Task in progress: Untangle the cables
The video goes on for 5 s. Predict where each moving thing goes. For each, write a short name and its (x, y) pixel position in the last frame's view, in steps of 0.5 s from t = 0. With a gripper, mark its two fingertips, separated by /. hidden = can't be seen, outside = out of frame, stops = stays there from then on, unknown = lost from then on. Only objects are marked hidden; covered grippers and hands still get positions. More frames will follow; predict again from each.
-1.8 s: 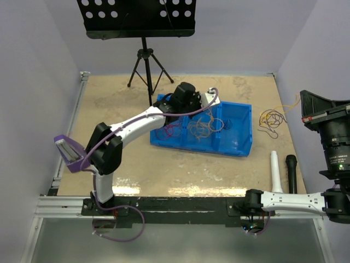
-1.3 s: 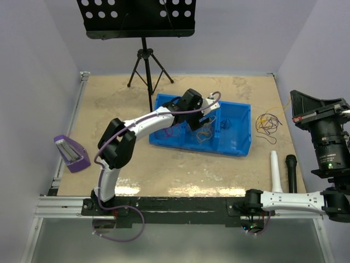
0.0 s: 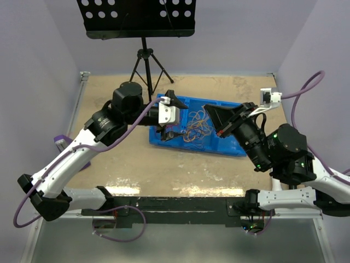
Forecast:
yellow cable: (195, 127) (190, 132) (185, 127) (182, 122) (182, 115) (191, 115) (204, 114) (238, 109) (273, 109) (307, 108) (330, 104)
thin dark purple cable: (196, 136) (192, 135) (187, 132) (183, 129) (184, 122) (191, 123) (193, 128) (194, 136) (203, 141) (219, 146) (208, 163)
robot's left gripper: (188, 108)/(188, 133) (188, 116)/(185, 142) (172, 135)/(173, 158) (174, 125)/(181, 145) (182, 130)/(182, 130) (180, 137)/(180, 137) (161, 151)/(161, 151) (128, 170)/(128, 170) (121, 168)/(121, 168) (118, 166)/(118, 166) (117, 165)/(117, 165)
robot's right gripper: (206, 104)/(206, 104) (197, 106)/(197, 106) (193, 97)/(193, 97) (194, 91)/(194, 91) (195, 88)/(195, 88) (196, 87)/(196, 87) (235, 81)/(235, 81) (293, 75)/(293, 75) (328, 78)/(328, 78) outside outside

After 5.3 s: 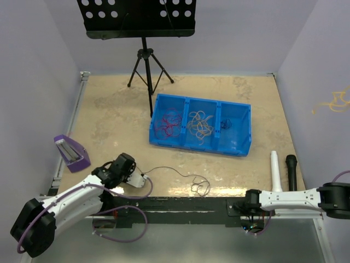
yellow cable: (335, 103) (240, 116) hidden (191, 121) (196, 123) (199, 124) stops
thin dark purple cable: (183, 180) (179, 167) (170, 162) (155, 148) (154, 137) (179, 113) (216, 84) (230, 86) (234, 90) (228, 95) (244, 90)
robot's left gripper: (117, 165)/(117, 165) (140, 133)/(140, 133) (141, 124)/(141, 124) (138, 101)/(138, 101) (133, 82)/(133, 82) (157, 53)/(157, 53) (213, 23)/(213, 23) (245, 21)/(245, 21) (244, 22)/(244, 22) (229, 17)/(229, 17) (212, 24)/(213, 25)
robot's right gripper: outside (251, 79)/(251, 79) (208, 80)/(208, 80) (196, 91)/(196, 91) (200, 95)/(200, 95) (204, 90)/(222, 94) (247, 94)/(258, 104) (249, 102)/(261, 113) (239, 112)/(253, 120) (214, 117)/(225, 118) (236, 100)/(236, 100)

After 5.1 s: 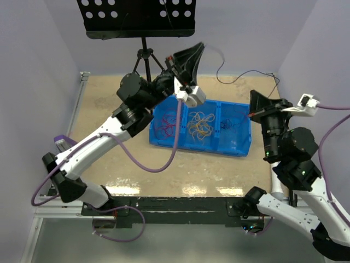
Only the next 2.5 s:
thin dark purple cable: (249, 88) (239, 98) (241, 103) (237, 107) (235, 114) (230, 126)
robot's left gripper: (203, 44)/(205, 45) (197, 87)/(201, 112) (183, 108)/(185, 133) (174, 109)/(178, 135) (169, 107)/(175, 132) (156, 100)/(167, 121)
robot's right gripper: (251, 90)/(251, 90) (244, 85)/(244, 85) (250, 87)/(250, 87) (244, 90)/(244, 90) (243, 99)/(243, 99) (226, 115)/(233, 119)

